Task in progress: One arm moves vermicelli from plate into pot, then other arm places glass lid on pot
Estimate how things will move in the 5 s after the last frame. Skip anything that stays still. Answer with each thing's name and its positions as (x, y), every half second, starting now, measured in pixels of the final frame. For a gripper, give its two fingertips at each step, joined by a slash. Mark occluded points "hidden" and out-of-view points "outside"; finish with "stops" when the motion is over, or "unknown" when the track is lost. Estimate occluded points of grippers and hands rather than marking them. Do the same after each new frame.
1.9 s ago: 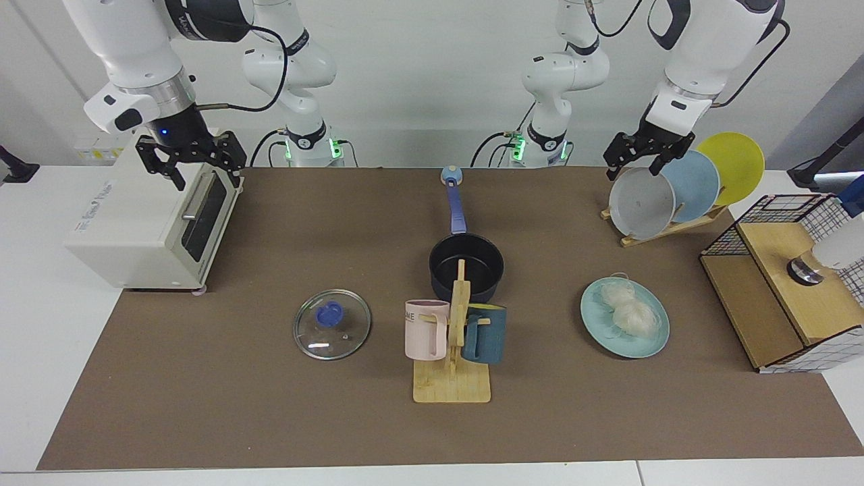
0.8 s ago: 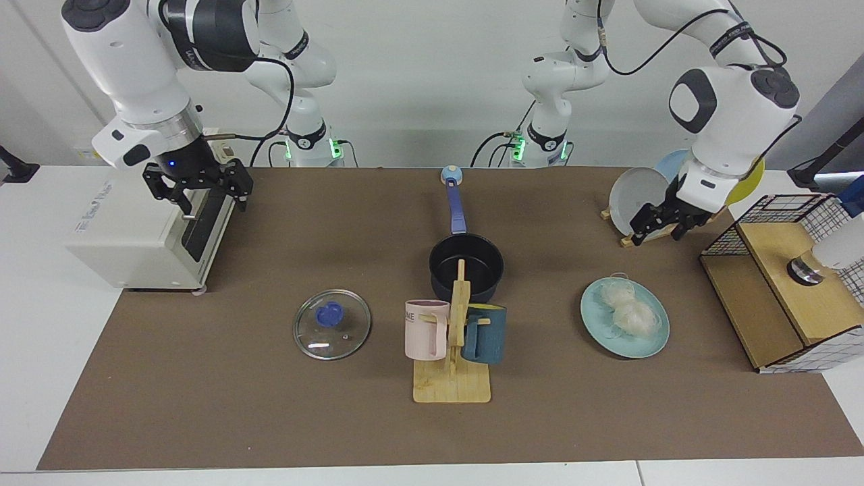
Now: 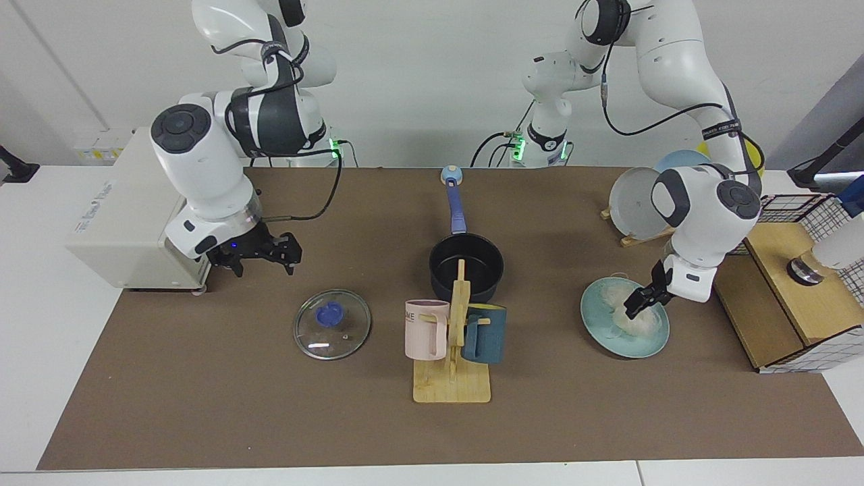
white vermicelli bundle: (628, 308) (628, 308) (628, 307) (618, 271) (551, 249) (491, 245) (471, 259) stops
glass lid with blue knob: (332, 324) (332, 324) (332, 324) (332, 324) (332, 324) (332, 324) (332, 324) (334, 321) (335, 320) (327, 316) (333, 275)
robot's left gripper: (630, 316)/(659, 303) (619, 320)/(645, 304) (619, 319)/(632, 312) (618, 288)/(631, 281) (537, 246)/(552, 241) (478, 248)/(493, 245) (454, 258)/(469, 255) (456, 269)/(474, 265) (469, 262)/(504, 253) (569, 232)/(608, 223) (639, 189)/(678, 185)
robot's right gripper: (245, 275)/(291, 273) (271, 315)/(314, 314) (299, 334)/(340, 332) (312, 336)/(353, 332) (313, 333)/(352, 326) (309, 327)/(348, 318) (313, 324)/(351, 315) (326, 321)/(344, 316) (327, 320)/(345, 316) (319, 317)/(338, 313) (317, 267)/(338, 263)

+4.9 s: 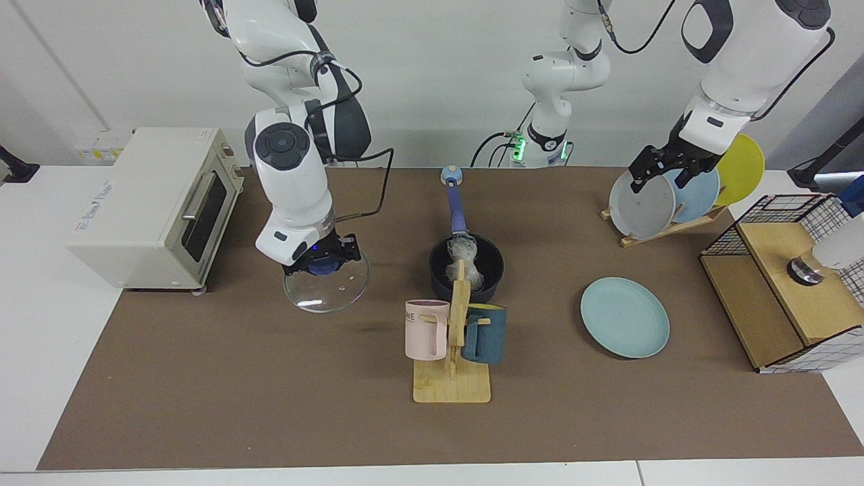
glass lid with blue knob: (327, 279) (379, 241) (432, 224) (459, 236) (464, 250) (466, 256) (467, 261) stops
robot's right gripper: (317, 274)/(337, 270) (368, 236)/(388, 233) (424, 220)/(443, 220) (450, 233)/(468, 233) (456, 246)/(473, 246) (458, 253)/(475, 253) (458, 260)/(476, 261) (460, 262)/(478, 262) (459, 261)/(477, 262) (459, 261)/(477, 262) (451, 259)/(486, 260)

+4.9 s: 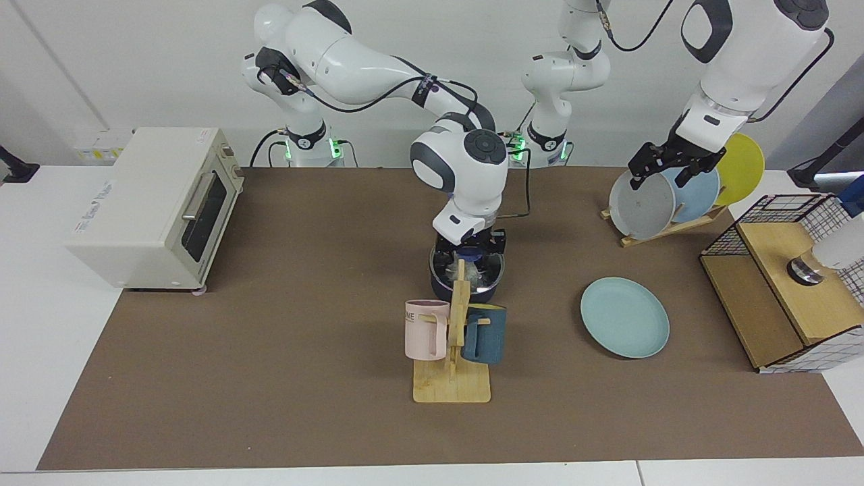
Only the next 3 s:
robot's right gripper: (453, 260)/(484, 261) (452, 251)/(490, 251) (441, 224)/(483, 222) (352, 228)/(400, 225) (242, 220)/(294, 214) (174, 186)/(226, 184) (171, 161)/(219, 160)

